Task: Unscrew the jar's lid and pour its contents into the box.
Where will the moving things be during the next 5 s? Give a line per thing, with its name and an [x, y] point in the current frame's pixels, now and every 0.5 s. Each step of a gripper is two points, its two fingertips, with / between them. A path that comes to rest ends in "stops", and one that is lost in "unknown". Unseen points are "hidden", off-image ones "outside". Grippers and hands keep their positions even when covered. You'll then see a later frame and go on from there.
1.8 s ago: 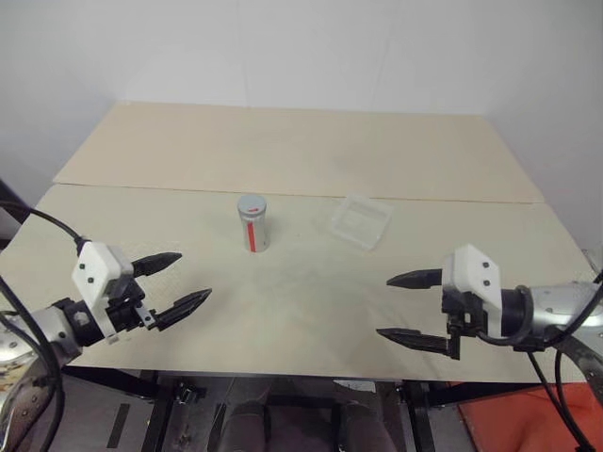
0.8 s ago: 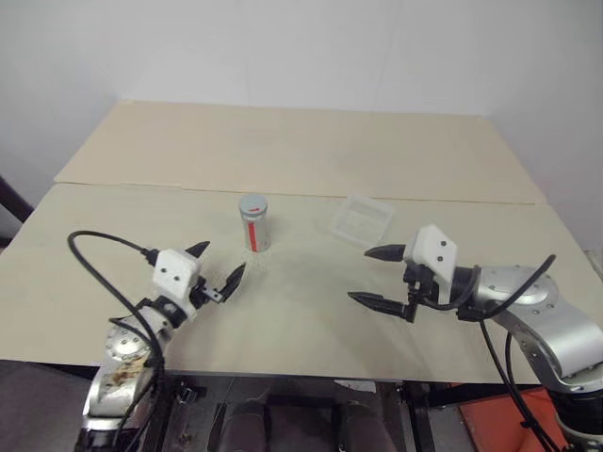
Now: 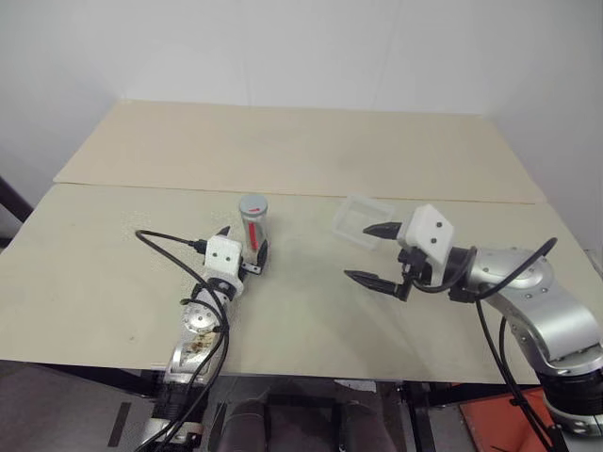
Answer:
silver jar with red stripe: [254, 227] [254, 227] [254, 227] [262, 225] [285, 229] [301, 234] [304, 234] [310, 246] [321, 259] [324, 260] [321, 250]
gray lid with red mark: [253, 205] [253, 205] [253, 205] [260, 202] [283, 208] [299, 215] [304, 216] [311, 227] [323, 240] [326, 239] [323, 229]
left gripper: [230, 226]/[267, 239] [236, 214]/[273, 224] [240, 215]/[269, 219] [251, 213]/[277, 217] [277, 218]/[301, 231] [292, 224]/[315, 242] [296, 225]/[318, 243] [303, 234]/[325, 258] [314, 243]/[338, 271] [317, 242]/[342, 270] [312, 234]/[337, 260]
right gripper: [362, 231]/[344, 271] [364, 226]/[344, 266] [366, 223]/[345, 263] [352, 211]/[325, 247] [323, 198]/[291, 228] [309, 196]/[279, 221] [307, 200]/[281, 220] [304, 210]/[290, 241] [305, 226]/[304, 264] [321, 229]/[329, 277] [329, 216]/[328, 262]

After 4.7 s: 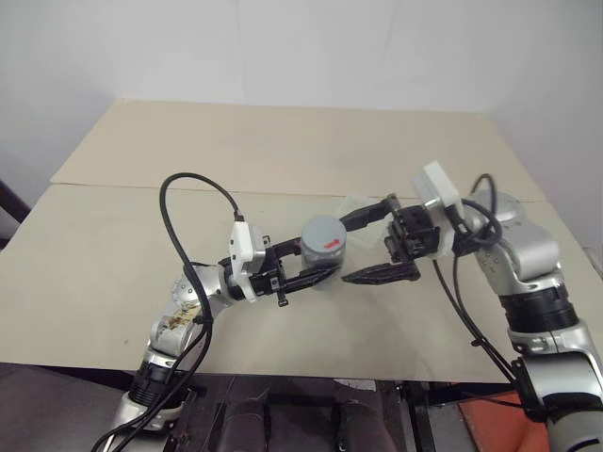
silver jar with red stripe: [322, 256] [319, 246] [316, 237] [314, 231] [312, 233] [313, 233] [309, 245] [312, 256] [316, 252] [314, 244] [316, 240]
gray lid with red mark: [324, 235] [322, 224] [320, 213] [318, 207] [316, 211] [317, 211] [311, 226] [315, 236] [318, 232] [316, 225] [318, 220]
left gripper: [315, 239]/[340, 266] [310, 231]/[335, 256] [305, 223]/[330, 245] [301, 218]/[326, 239] [301, 219]/[324, 241] [302, 219]/[325, 242] [301, 232]/[322, 257] [306, 240]/[329, 266] [308, 235]/[333, 261] [304, 230]/[327, 254] [305, 227]/[329, 250]
right gripper: [332, 226]/[341, 279] [328, 210]/[319, 252] [324, 194]/[296, 224] [321, 186]/[281, 207] [323, 186]/[284, 209] [318, 192]/[288, 208] [301, 206]/[285, 235] [289, 228]/[302, 264] [318, 215]/[331, 270] [314, 192]/[299, 244] [313, 182]/[283, 221]

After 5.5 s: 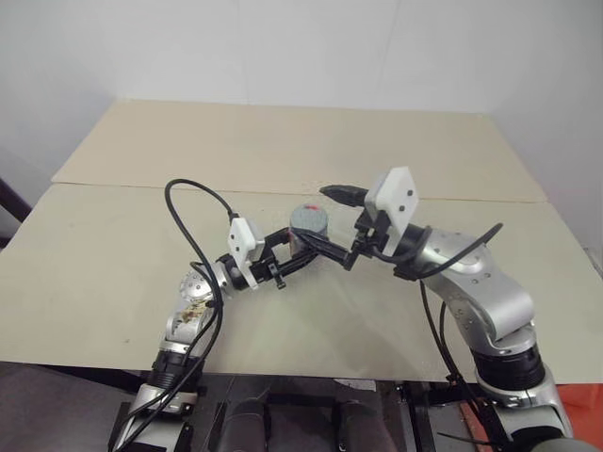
gray lid with red mark: [309, 219] [304, 222] [306, 219] [305, 219] [301, 218] [297, 218] [299, 219] [303, 221] [306, 222] [306, 221] [344, 228]
right gripper: [319, 189]/[291, 230] [339, 192]/[314, 233] [305, 188]/[276, 224] [310, 191]/[280, 224] [325, 197]/[296, 231] [345, 198]/[317, 231] [336, 208]/[311, 246] [319, 201]/[289, 236] [310, 201]/[283, 232] [307, 204]/[286, 230] [347, 213]/[324, 234]

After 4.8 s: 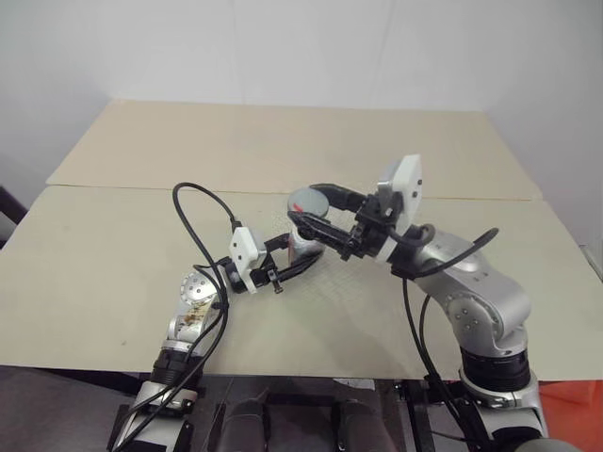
silver jar with red stripe: [306, 245] [303, 239] [305, 234] [324, 215] [342, 195] [357, 178] [329, 169] [308, 203] [303, 216] [300, 220] [300, 222]
gray lid with red mark: [308, 204] [399, 263] [403, 294] stops
left gripper: [300, 234]/[322, 250] [296, 224]/[319, 244] [298, 220]/[321, 238] [320, 203]/[340, 216] [343, 185]/[359, 195] [360, 169]/[373, 176] [323, 158]/[342, 173] [296, 194]/[322, 203] [290, 208]/[318, 218] [287, 213]/[318, 226] [268, 228]/[301, 245]
right gripper: [309, 186]/[287, 213] [403, 252]/[379, 266] [408, 280]/[382, 296] [410, 266]/[381, 279] [413, 252]/[380, 261] [415, 242]/[380, 248] [411, 243]/[377, 250] [400, 243]/[367, 251] [395, 244]/[363, 252] [392, 245]/[361, 254] [390, 246]/[358, 254]

